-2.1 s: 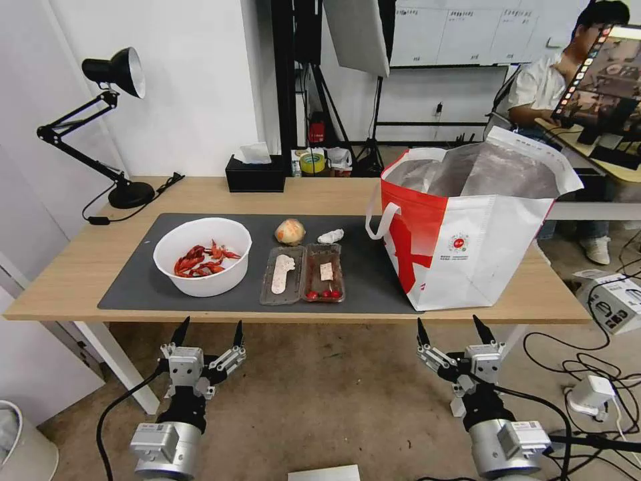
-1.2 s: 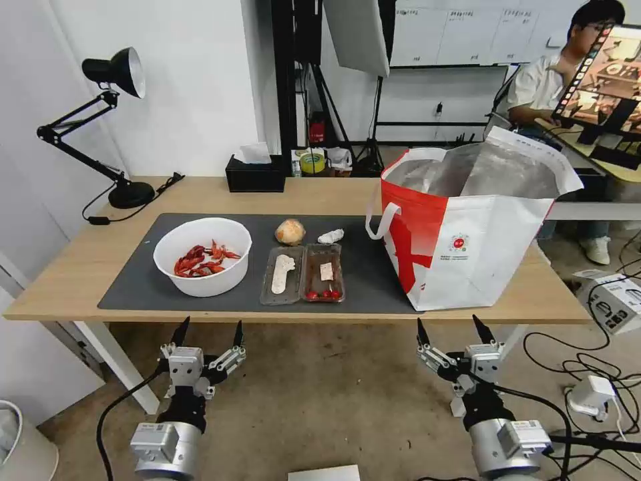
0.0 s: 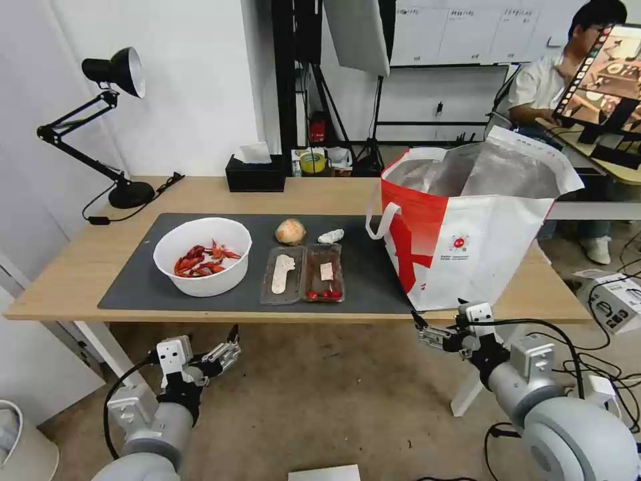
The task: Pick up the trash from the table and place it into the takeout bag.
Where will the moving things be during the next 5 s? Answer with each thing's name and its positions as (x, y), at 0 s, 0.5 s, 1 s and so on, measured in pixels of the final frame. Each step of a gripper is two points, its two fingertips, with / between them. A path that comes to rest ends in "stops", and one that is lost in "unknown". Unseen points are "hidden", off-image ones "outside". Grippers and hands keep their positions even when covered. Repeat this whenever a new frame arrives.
robot's left gripper: (190, 337)/(237, 325) (206, 331)/(245, 310) (247, 327)/(266, 293) (265, 319)/(280, 284) (278, 315)/(293, 281) (290, 308)/(305, 275) (291, 312)/(306, 279) (290, 311)/(305, 279) (287, 306)/(300, 274) (286, 303)/(298, 270) (287, 292)/(296, 258)
robot's right gripper: (460, 301)/(413, 312) (461, 299)/(414, 311) (461, 306)/(414, 316) (462, 308)/(415, 318) (463, 313)/(416, 323) (462, 317)/(416, 325) (465, 312)/(419, 319) (464, 313)/(418, 320) stops

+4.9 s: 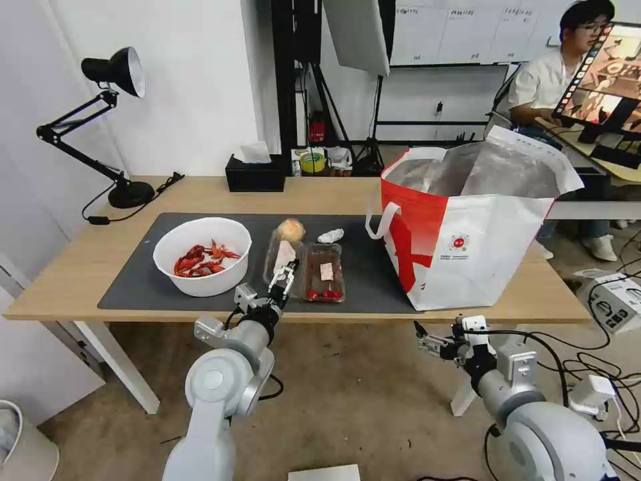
clear plastic clamshell food box: (304, 268) (308, 268) (313, 268) (317, 269) (322, 270) stops
robot's left gripper: (287, 294)/(297, 260) (286, 286)/(294, 253) (283, 280)/(290, 246) (288, 276)/(294, 242) (312, 272)/(322, 239) (323, 262)/(345, 236) (293, 245)/(316, 245) (309, 248)/(311, 248) (326, 264)/(326, 264) (326, 274)/(327, 274) (320, 279)/(321, 279)
robot's right gripper: (462, 316)/(416, 323) (462, 316)/(416, 323) (464, 317)/(418, 323) (465, 317)/(419, 323) (476, 320)/(428, 327) (488, 319)/(439, 327) (487, 314)/(438, 322) (484, 309)/(436, 317) (451, 298)/(410, 297) (415, 280)/(386, 268) (389, 267)/(364, 248)

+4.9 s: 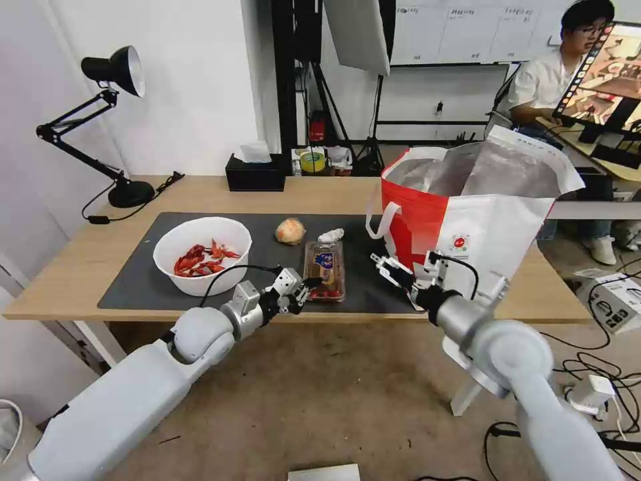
robot's left gripper: (322, 279)/(322, 279) (319, 279)/(319, 279) (318, 276)/(318, 276) (318, 279)/(318, 279) (316, 279)/(316, 280) (318, 278)/(318, 278) (317, 278)/(317, 278) (317, 278)/(317, 278) (315, 276)/(315, 276) (309, 277)/(309, 277) (291, 275)/(291, 275)
robot's right gripper: (391, 269)/(366, 251) (375, 259)/(352, 238) (362, 267)/(336, 246) (355, 268)/(329, 246) (350, 265)/(321, 246) (343, 267)/(313, 248) (339, 272)/(309, 254) (336, 272)/(309, 256) (329, 270)/(319, 264) (325, 268)/(325, 268) (324, 265)/(324, 265)

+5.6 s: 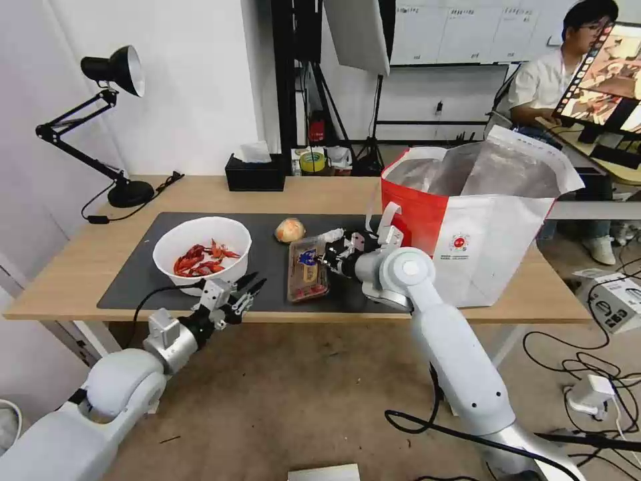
clear plastic clamshell food box: (307, 270) (303, 255) (317, 168) (379, 115) (447, 119) (445, 134) (443, 149) (442, 164) hidden hidden hidden
robot's left gripper: (255, 272)/(265, 280) (211, 276)/(246, 295) (198, 286)/(240, 307) (197, 289)/(240, 308) (203, 290)/(245, 309) (205, 291)/(247, 309) (208, 293)/(250, 312) (208, 293)/(249, 312) (208, 292)/(249, 312) (199, 290)/(242, 309) (195, 289)/(238, 305)
robot's right gripper: (316, 259)/(316, 259) (313, 238)/(313, 238) (333, 150)/(333, 150) (393, 106)/(393, 106) (460, 111)/(460, 111) (474, 134)/(474, 134) (471, 149)/(471, 149) (464, 157)/(461, 154) (471, 163)/(451, 145) (420, 148)/(384, 139) (393, 175)/(352, 193)

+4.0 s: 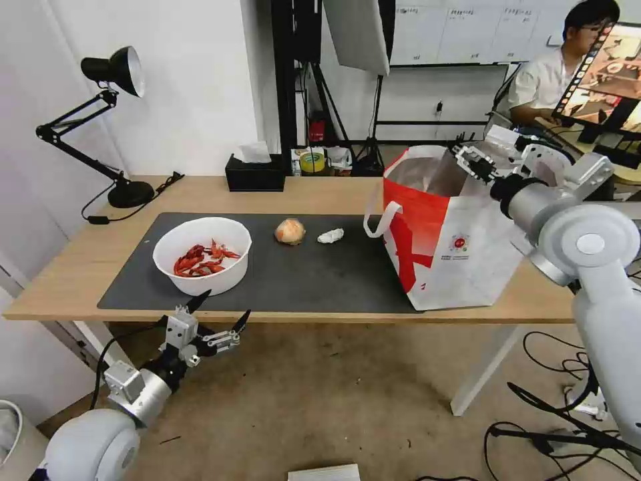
robot's left gripper: (208, 292)/(249, 312) (199, 290)/(242, 309) (195, 289)/(238, 305) (190, 289)/(233, 302) (176, 299)/(220, 310) (174, 305)/(217, 315) (172, 308)/(215, 317) (170, 307)/(214, 317) (173, 303)/(217, 314) (161, 305)/(207, 315) (161, 307)/(207, 317)
robot's right gripper: (471, 163)/(451, 145) (420, 148)/(384, 139) (393, 175)/(352, 193) (404, 231)/(362, 250) (406, 269)/(365, 284) (409, 302)/(368, 310) (407, 311)/(366, 321) (394, 297)/(354, 307) (362, 265)/(324, 274) (342, 238)/(302, 246) (354, 224)/(316, 228)

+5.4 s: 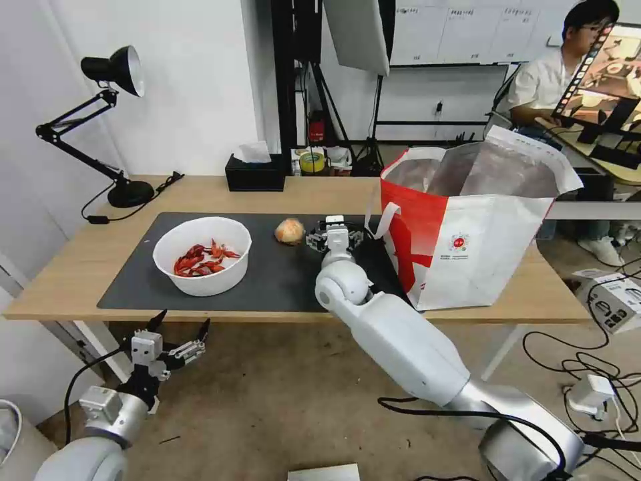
robot's left gripper: (163, 311)/(209, 320) (161, 315)/(207, 323) (162, 316)/(208, 324) (165, 316)/(210, 324) (167, 314)/(213, 323) (167, 315)/(213, 324) (169, 317)/(214, 326) (169, 319)/(214, 327) (168, 318)/(214, 327) (163, 323)/(210, 330) (157, 327)/(205, 334)
robot's right gripper: (352, 227)/(314, 229) (351, 230)/(315, 231) (354, 230)/(319, 232) (352, 230)/(317, 232) (348, 229)/(314, 233) (349, 231)/(316, 234) (348, 235)/(319, 237) (339, 239)/(329, 240) (335, 235)/(334, 235) (318, 230)/(318, 230) (324, 189)/(323, 189)

